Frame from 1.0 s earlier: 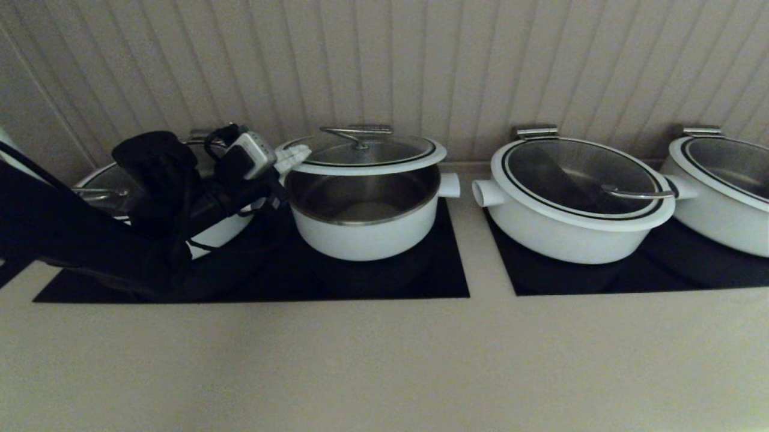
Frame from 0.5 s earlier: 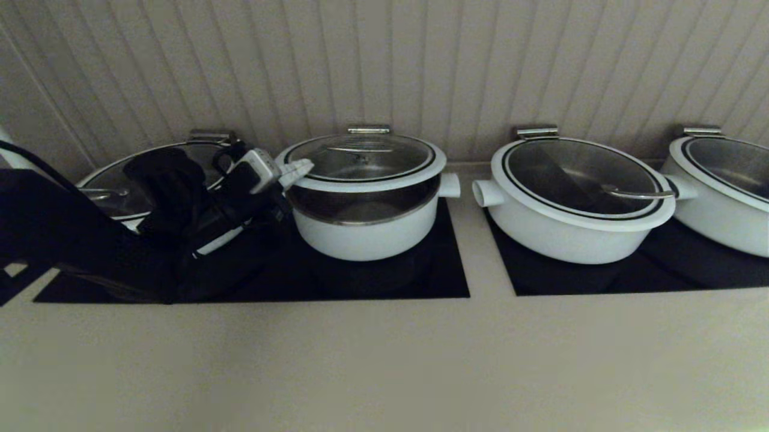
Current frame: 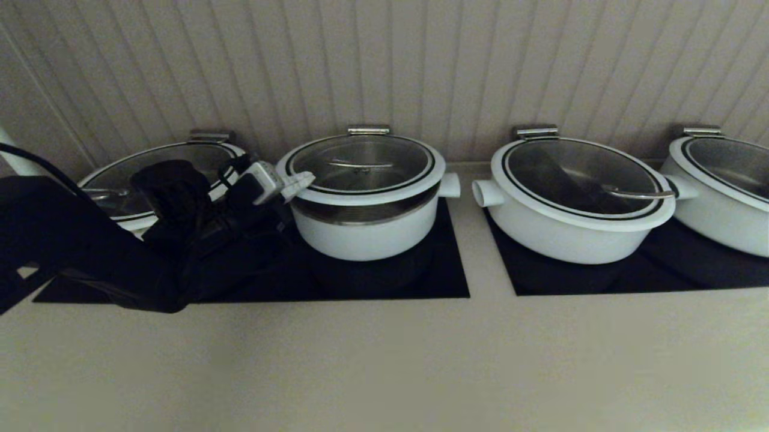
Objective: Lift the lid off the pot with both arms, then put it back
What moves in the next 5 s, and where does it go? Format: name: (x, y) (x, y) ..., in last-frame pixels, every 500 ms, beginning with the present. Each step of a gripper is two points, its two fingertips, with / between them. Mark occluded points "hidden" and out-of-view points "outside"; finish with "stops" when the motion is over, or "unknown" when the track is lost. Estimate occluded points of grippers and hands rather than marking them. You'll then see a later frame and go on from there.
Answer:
robot's left gripper: (311, 170)/(312, 172) (312, 174)/(313, 176) (314, 180)/(315, 181) (316, 187)/(317, 188) (317, 196)/(318, 197) (311, 199)/(312, 200) (304, 196)/(305, 198) (276, 169)/(277, 171) (169, 148)/(171, 149) (37, 290)/(42, 291) outside

